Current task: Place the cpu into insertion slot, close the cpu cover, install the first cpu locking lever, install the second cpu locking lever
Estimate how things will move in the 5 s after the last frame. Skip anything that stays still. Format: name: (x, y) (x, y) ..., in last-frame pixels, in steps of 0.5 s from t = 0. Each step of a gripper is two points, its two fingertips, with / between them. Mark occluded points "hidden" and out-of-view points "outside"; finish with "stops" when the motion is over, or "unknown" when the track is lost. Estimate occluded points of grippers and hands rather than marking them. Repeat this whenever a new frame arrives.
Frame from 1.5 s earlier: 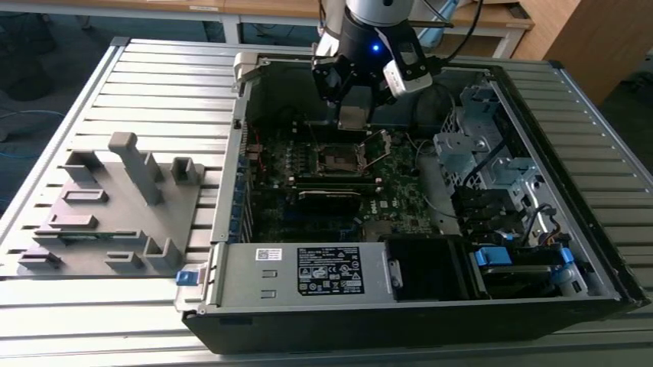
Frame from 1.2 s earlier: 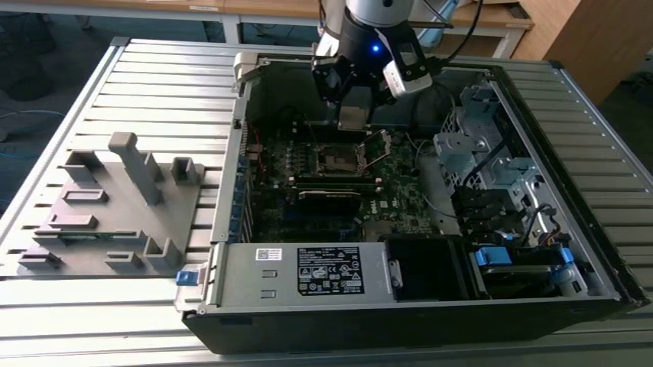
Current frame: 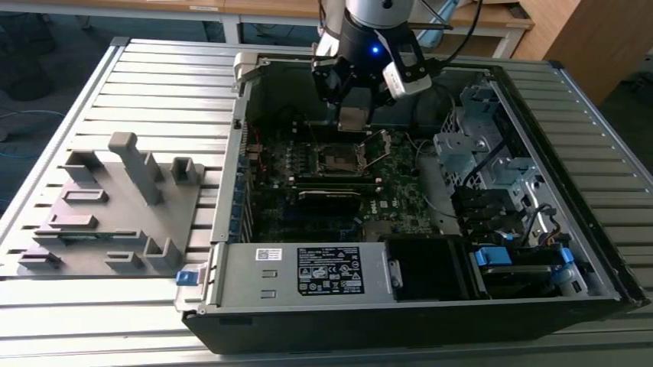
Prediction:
square silver CPU: (352, 119) (352, 120) (352, 120) (352, 121) (352, 121) (352, 123) (351, 126) (351, 127) (351, 129) stops
gripper: (366, 120)/(338, 118) (366, 120)/(338, 118) (366, 120)/(338, 119) (366, 121)/(338, 119) (366, 121)/(338, 119) (366, 122)/(338, 120) (365, 125)/(338, 124) (365, 127)/(338, 126) (365, 129)/(338, 128) stops

